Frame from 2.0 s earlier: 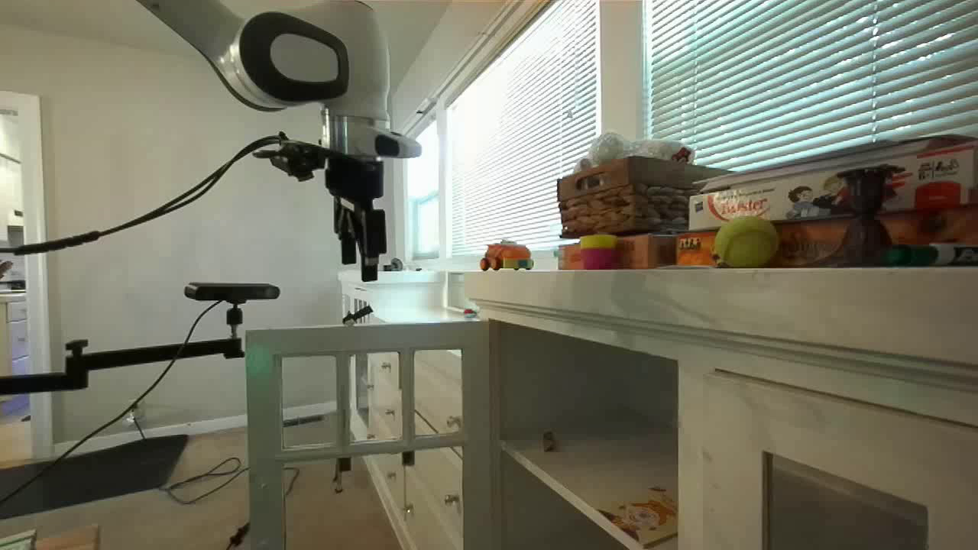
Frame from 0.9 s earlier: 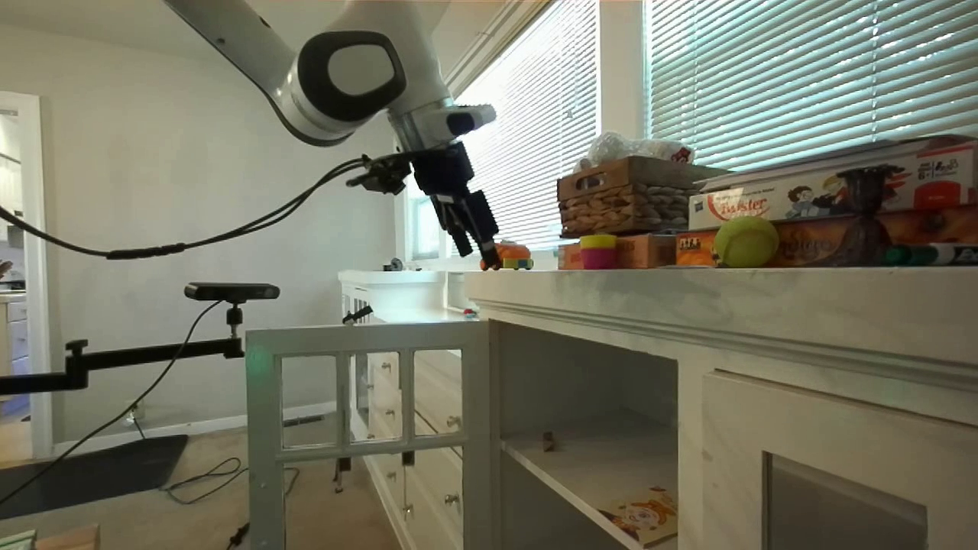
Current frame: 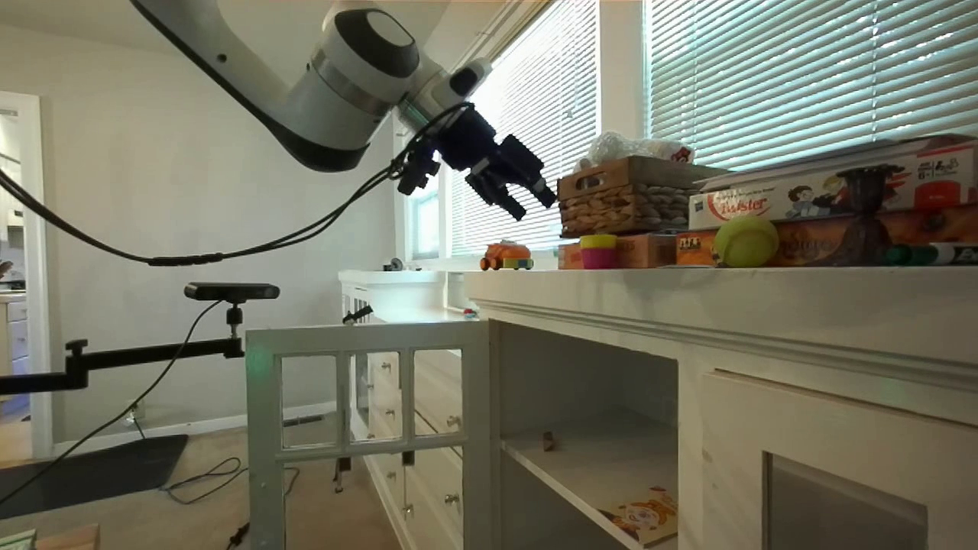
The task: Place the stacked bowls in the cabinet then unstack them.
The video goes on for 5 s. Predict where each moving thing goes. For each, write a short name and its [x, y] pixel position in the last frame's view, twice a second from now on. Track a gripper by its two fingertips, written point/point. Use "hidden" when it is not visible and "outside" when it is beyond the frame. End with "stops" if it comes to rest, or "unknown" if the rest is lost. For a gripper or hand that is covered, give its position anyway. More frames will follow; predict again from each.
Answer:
pink bowl: [597, 258] [597, 258] [597, 258] [597, 258] [597, 258] [597, 258] [597, 258] [597, 258] [591, 257] [567, 252] [531, 243]
yellow bowl: [597, 247] [597, 247] [597, 247] [597, 247] [597, 247] [597, 247] [597, 247] [597, 247] [591, 246] [568, 240] [533, 231]
gripper: [551, 204]/[523, 216] [556, 214]/[531, 223] [575, 216]/[546, 223] [590, 217]/[558, 223] [606, 230]/[573, 235] [610, 243]/[577, 245] [615, 248]/[582, 250] [617, 253]/[593, 254] [616, 253]/[594, 254] [586, 250]/[568, 249] [550, 238]/[533, 239]

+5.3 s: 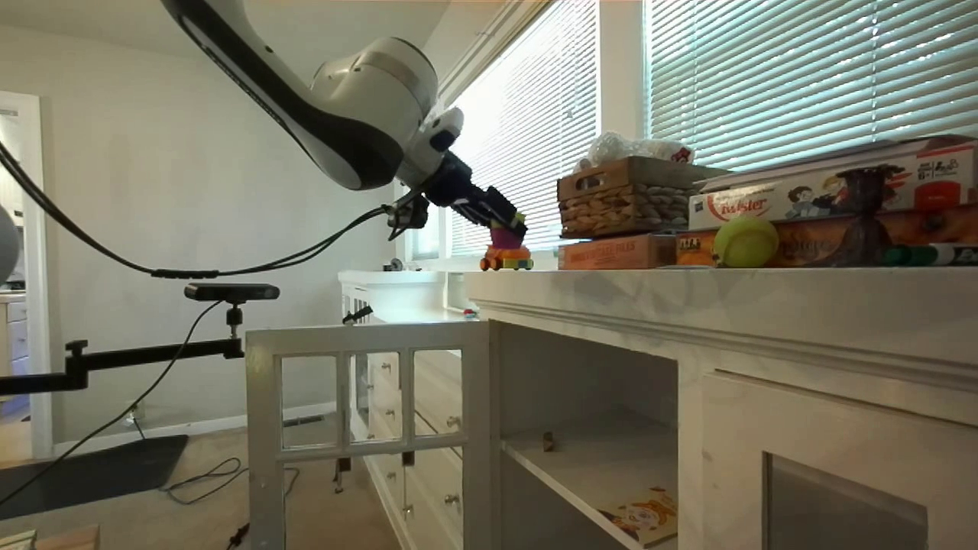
pink bowl: [506, 237] [490, 251] [473, 265] [463, 280] [463, 290] [466, 305] [470, 335] [483, 372] [498, 405] [512, 424] [533, 435]
yellow bowl: [509, 225] [493, 238] [478, 252] [468, 267] [468, 276] [471, 291] [476, 320] [489, 356] [504, 390] [516, 409] [536, 419]
gripper: [524, 234]/[507, 234] [500, 251]/[484, 248] [485, 261]/[468, 258] [480, 284]/[464, 280] [480, 285]/[464, 281] [486, 300]/[469, 297] [489, 332]/[472, 328] [502, 369]/[486, 362] [519, 406]/[503, 396] [528, 420]/[512, 409] [548, 435]/[532, 422]

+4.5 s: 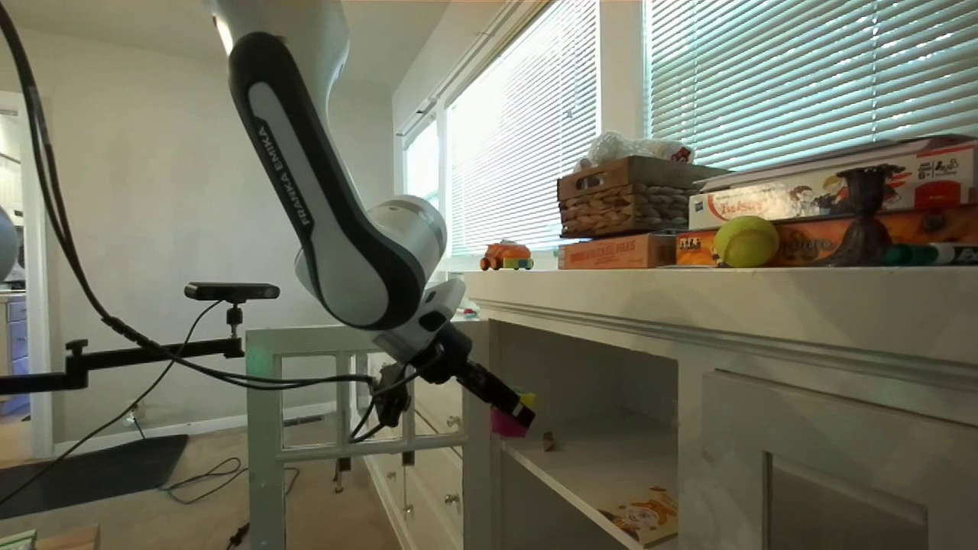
pink bowl: [510, 423] [531, 434] [552, 445] [570, 456] [578, 466] [583, 470] [591, 475] [596, 478] [592, 474] [585, 467] [585, 468]
yellow bowl: [515, 408] [535, 418] [554, 429] [572, 440] [578, 450] [585, 453] [592, 458] [597, 463] [593, 461] [586, 456] [586, 458]
gripper: [528, 419]/[512, 409] [547, 433]/[531, 421] [563, 448]/[550, 431] [586, 456]/[573, 438] [590, 465]/[577, 447] [598, 469]/[584, 450] [605, 473]/[593, 454] [611, 479]/[599, 458] [610, 479]/[598, 458] [598, 466]/[587, 448] [598, 470]/[586, 452]

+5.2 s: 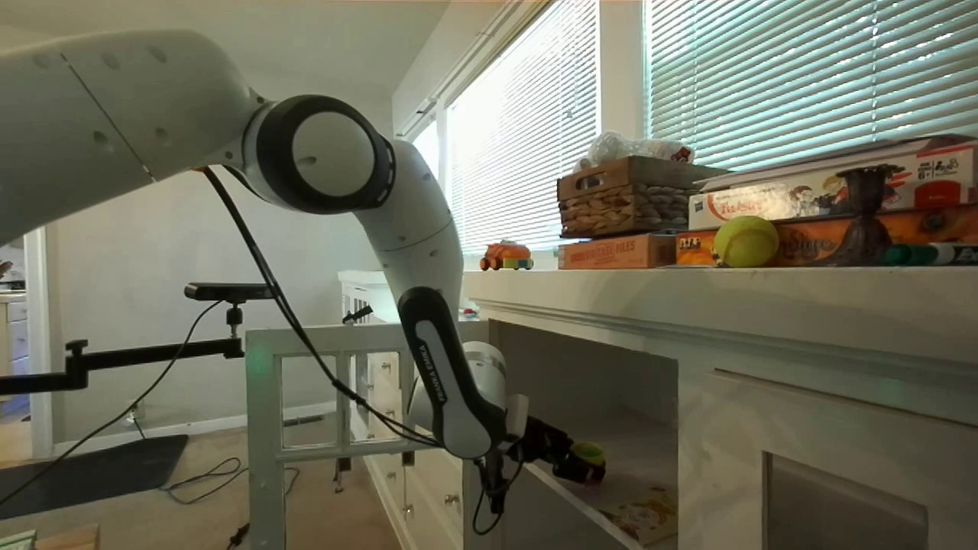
yellow bowl: [587, 460] [588, 466] [588, 466] [589, 461] [591, 448] [604, 428] [619, 444] [625, 467] [629, 480] [632, 485] [636, 501]
gripper: [600, 472]/[588, 455] [601, 477]/[584, 450] [603, 470]/[587, 447] [604, 462]/[592, 445] [606, 449]/[594, 433] [619, 426]/[606, 411] [634, 443]/[621, 426] [643, 474]/[631, 453] [645, 481]/[634, 460] [649, 485]/[638, 463] [652, 503]/[641, 480]

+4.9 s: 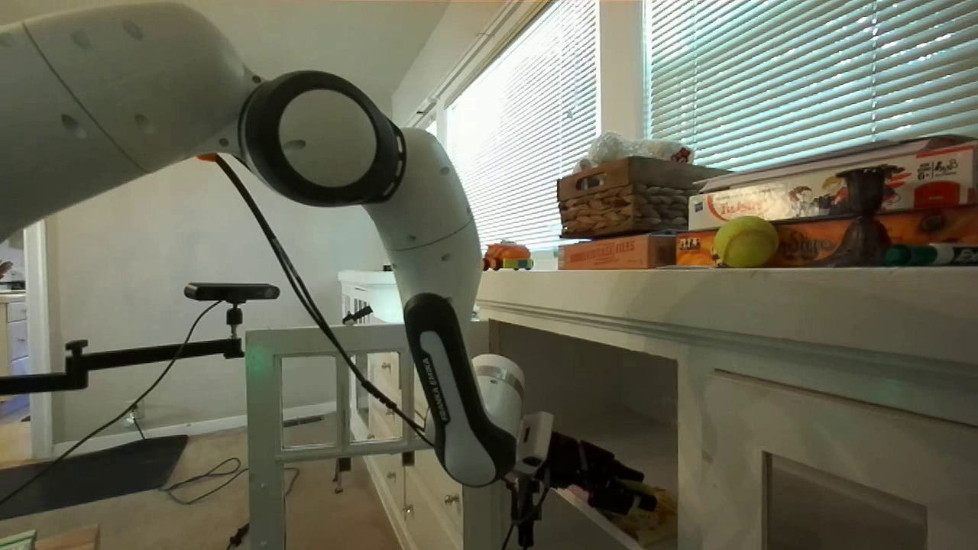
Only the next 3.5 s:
gripper: [652, 501]/[640, 479] [657, 503]/[645, 480] [656, 500]/[641, 470] [657, 497]/[640, 464] [650, 475]/[636, 445] [628, 456]/[611, 432] [578, 452]/[559, 428] [544, 453]/[522, 431]

